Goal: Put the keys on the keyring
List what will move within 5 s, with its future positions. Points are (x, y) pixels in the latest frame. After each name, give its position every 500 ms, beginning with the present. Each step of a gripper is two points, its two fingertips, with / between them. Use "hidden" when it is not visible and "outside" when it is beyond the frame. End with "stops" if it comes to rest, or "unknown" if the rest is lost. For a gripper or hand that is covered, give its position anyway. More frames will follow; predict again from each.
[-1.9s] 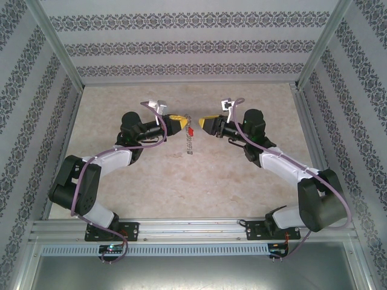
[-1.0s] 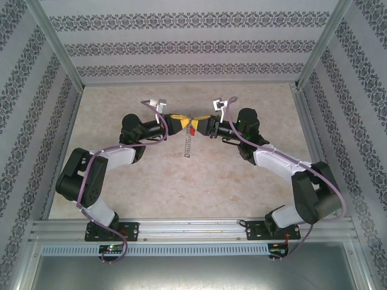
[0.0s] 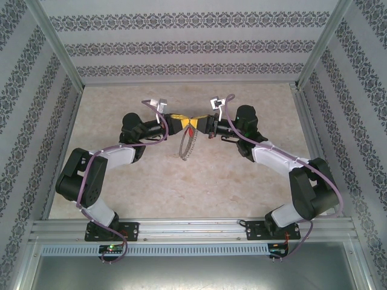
large metal keyring with small rings: (189, 139) (191, 133) (193, 127) (195, 124) (195, 124) (193, 121) (193, 126) (189, 124) (190, 127) (189, 127) (193, 128)
red-headed key: (190, 130) (194, 125) (198, 120) (200, 115) (199, 115) (199, 115) (195, 117) stops
robot's left gripper: (188, 120)/(188, 120) (182, 98)/(191, 112) (178, 91)/(191, 103) (173, 92)/(188, 102) (175, 90)/(188, 99) (184, 102)/(189, 107) (188, 104)/(192, 109) (189, 106)/(192, 111) (190, 108)/(192, 112) (191, 110)/(192, 112) (191, 111)/(191, 111)
robot's right gripper: (191, 121)/(192, 121) (201, 110)/(201, 110) (201, 108)/(201, 108) (200, 107)/(200, 107) (199, 105)/(199, 105) (198, 106)/(198, 106) (195, 108)/(195, 108) stops

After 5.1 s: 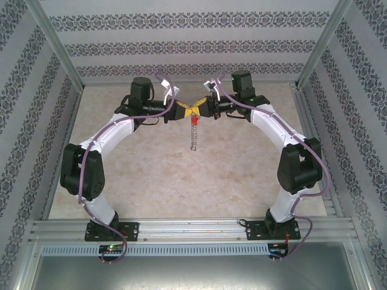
large metal keyring with small rings: (194, 129) (192, 129) (191, 128) (189, 127) (189, 125) (187, 124) (189, 124) stops
robot's right gripper: (193, 110)/(193, 109) (203, 114)/(205, 110) (196, 121)/(198, 117) (194, 121)/(195, 119) (194, 122)/(194, 122) (190, 122)/(190, 122) (189, 125)/(190, 123) (202, 124)/(203, 122) (198, 105)/(200, 104) (193, 104)/(194, 104) (194, 103)/(195, 102)

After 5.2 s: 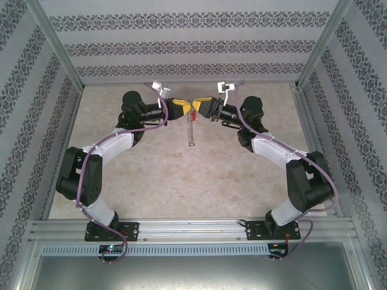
large metal keyring with small rings: (190, 123) (191, 123) (191, 124) (191, 127) (194, 122) (197, 126) stops
robot's left gripper: (190, 106)/(190, 106) (190, 106)/(190, 106) (190, 106)/(190, 106) (189, 105)/(190, 108) (185, 99)/(187, 105) (187, 100)/(188, 106) (190, 105)/(191, 109) (194, 108)/(195, 112) stops
robot's right gripper: (194, 103)/(195, 101) (193, 104)/(193, 104) (193, 105)/(193, 105) (194, 107)/(194, 107) (197, 102)/(197, 102) (198, 110)/(198, 110) (197, 110)/(197, 110) (196, 109)/(196, 109) (196, 109)/(196, 109) stops

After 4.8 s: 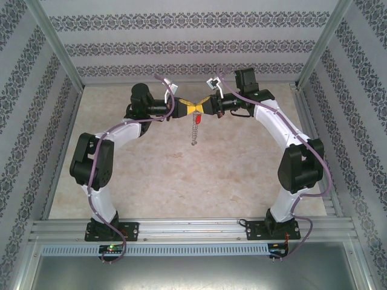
robot's right gripper: (197, 108)/(197, 108) (206, 107)/(208, 105) (201, 123)/(204, 120) (195, 127)/(197, 124) (194, 125)/(196, 122) (195, 124)/(198, 120) (194, 122)/(195, 120) (192, 124)/(192, 124) (189, 123)/(189, 123) (191, 126)/(193, 123) (202, 119)/(205, 116)

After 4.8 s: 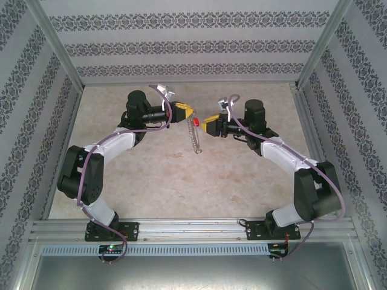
red-headed key: (196, 121) (194, 118) (194, 118) (194, 118) (196, 119) (197, 120) (197, 118) (196, 117) (202, 115) (204, 116) (204, 119)
robot's left gripper: (192, 110)/(192, 110) (192, 109)/(192, 109) (192, 108)/(192, 109) (192, 108)/(192, 108) (192, 108)/(192, 108) (192, 109)/(192, 109) (192, 109)/(192, 109) (192, 108)/(192, 108) (191, 106)/(193, 110) (184, 95)/(194, 105) (169, 103)/(183, 111)
robot's right gripper: (201, 125)/(204, 122) (200, 112)/(203, 111) (195, 108)/(196, 107) (195, 108)/(196, 107) (198, 108)/(199, 107) (195, 111)/(196, 110) (194, 112)/(194, 111) (194, 110)/(195, 110) (198, 108)/(198, 108) (201, 106)/(201, 106) (199, 117)/(199, 117)

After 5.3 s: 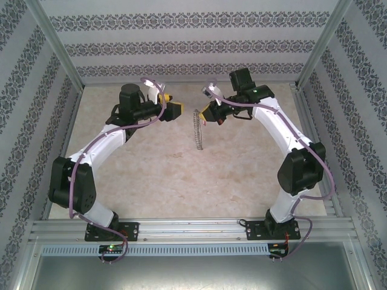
red-headed key: (204, 121) (202, 125) (201, 124) (201, 123) (201, 124) (201, 124) (202, 123) (202, 123) (200, 125) stops
robot's left gripper: (172, 98)/(183, 106) (187, 112)/(191, 118) (192, 116)/(195, 121) (196, 116)/(198, 120) (197, 116)/(198, 117) stops
robot's right gripper: (201, 116)/(201, 116) (199, 118)/(199, 118) (199, 116)/(199, 116) (198, 116)/(198, 116) (199, 116)/(199, 116) (205, 115)/(207, 113) (204, 125)/(208, 122) (201, 125)/(204, 122) (200, 126)/(200, 125) (197, 129)/(197, 129) (197, 127)/(197, 127)

